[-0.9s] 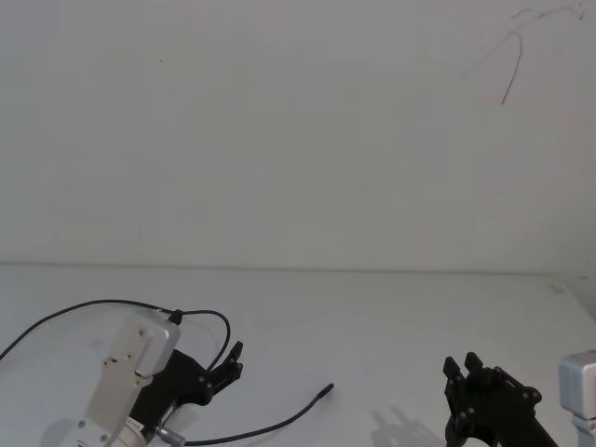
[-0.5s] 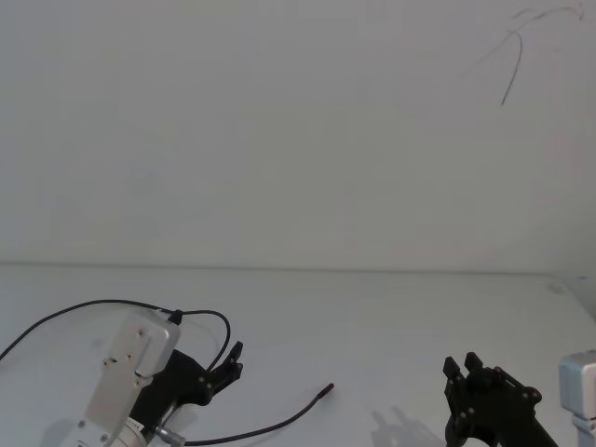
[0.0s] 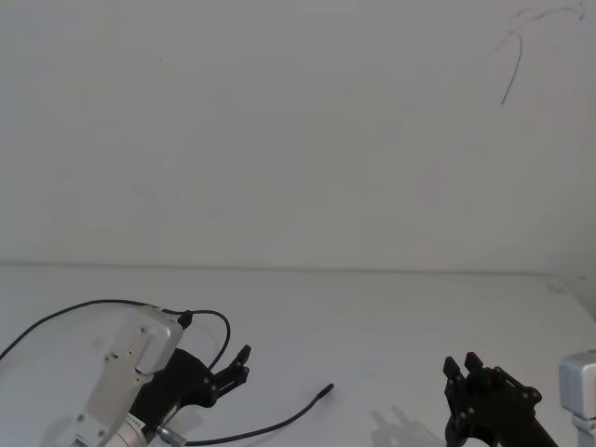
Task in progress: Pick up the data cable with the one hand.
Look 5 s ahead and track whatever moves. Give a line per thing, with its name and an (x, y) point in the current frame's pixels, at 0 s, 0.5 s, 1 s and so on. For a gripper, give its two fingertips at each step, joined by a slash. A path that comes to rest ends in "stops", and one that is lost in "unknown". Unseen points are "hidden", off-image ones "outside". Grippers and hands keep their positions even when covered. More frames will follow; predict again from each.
black screwdriver: (456, 432) (456, 432) (456, 432) (456, 432) (456, 432) (456, 432) (456, 432) (456, 432) (456, 432) (443, 393) (429, 353)
left gripper: (249, 347)/(189, 312) (262, 370)/(211, 326) (260, 397)/(223, 353) (259, 425)/(235, 379) (258, 445)/(245, 402) (261, 439)/(251, 411) (264, 432)/(257, 420) (260, 422)/(255, 410) (230, 420)/(226, 406) (221, 420)/(217, 405) (213, 419)/(208, 405)
right gripper: (449, 359)/(470, 354) (449, 359)/(470, 354) (449, 359)/(470, 354) (449, 359)/(470, 354) (449, 359)/(470, 354) (449, 359)/(470, 354) (449, 359)/(470, 354) (449, 359)/(470, 354) (449, 359)/(470, 354) (439, 321)/(461, 317) (429, 284)/(451, 280)

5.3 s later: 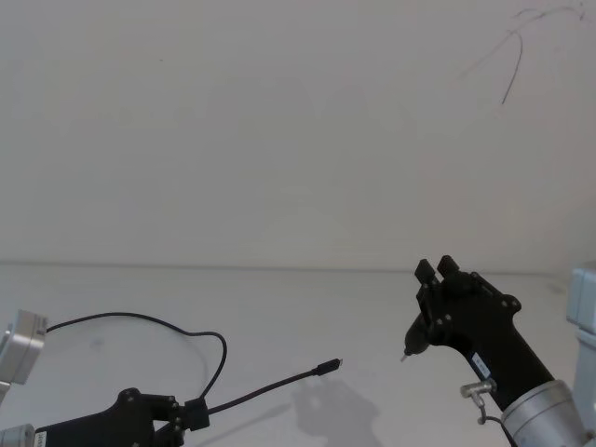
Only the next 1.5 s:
black screwdriver: (421, 330) (394, 327) (370, 326) (358, 338)
right gripper: (423, 262)/(445, 258) (397, 257)/(419, 254) (375, 256)/(396, 253) (361, 268)/(383, 264)

